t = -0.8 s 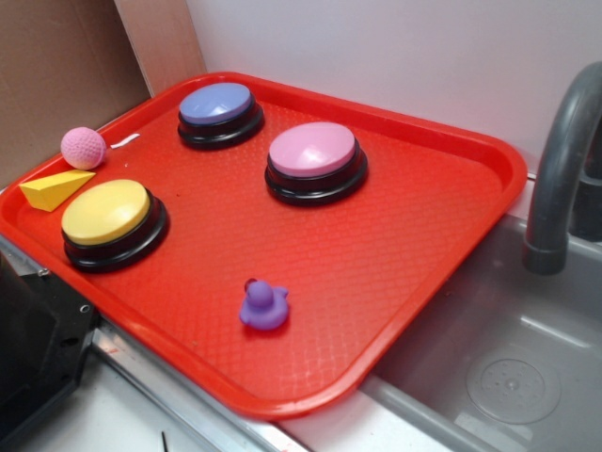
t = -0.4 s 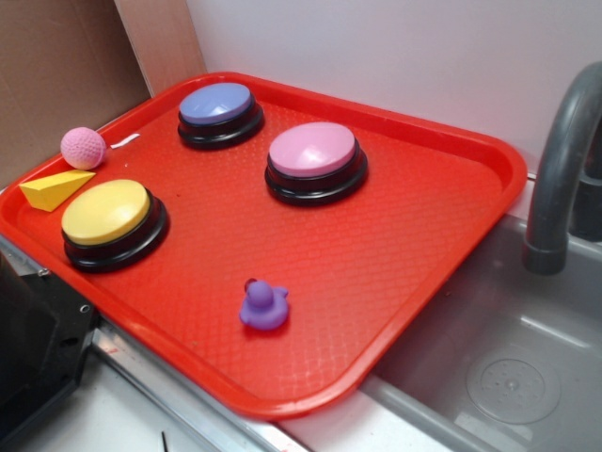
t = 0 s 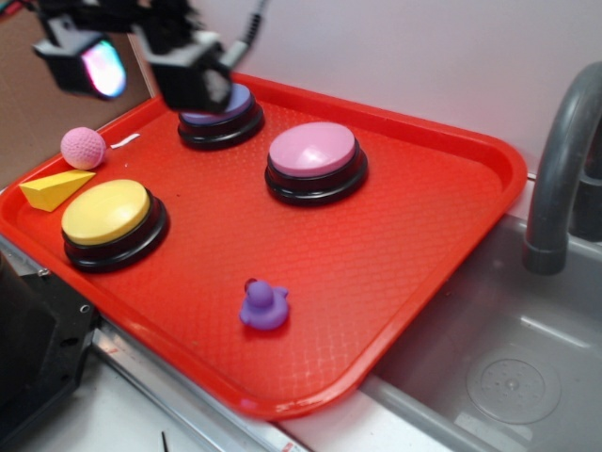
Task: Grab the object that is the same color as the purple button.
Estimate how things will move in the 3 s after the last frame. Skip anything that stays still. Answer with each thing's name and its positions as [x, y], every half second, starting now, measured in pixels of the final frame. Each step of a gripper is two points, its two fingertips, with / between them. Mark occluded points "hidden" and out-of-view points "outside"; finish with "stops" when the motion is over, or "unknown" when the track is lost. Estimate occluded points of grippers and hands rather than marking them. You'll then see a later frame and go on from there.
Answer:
purple rubber duck: [264, 307] [264, 307] [264, 307] [264, 307] [256, 285] [246, 257] [235, 229]
robot's right gripper: [122, 105]/[205, 117] [226, 209]/[317, 220] [221, 266]/[291, 297] [252, 299]/[318, 333] [249, 302]/[312, 337] [257, 316]/[306, 343] [244, 228]/[286, 253]

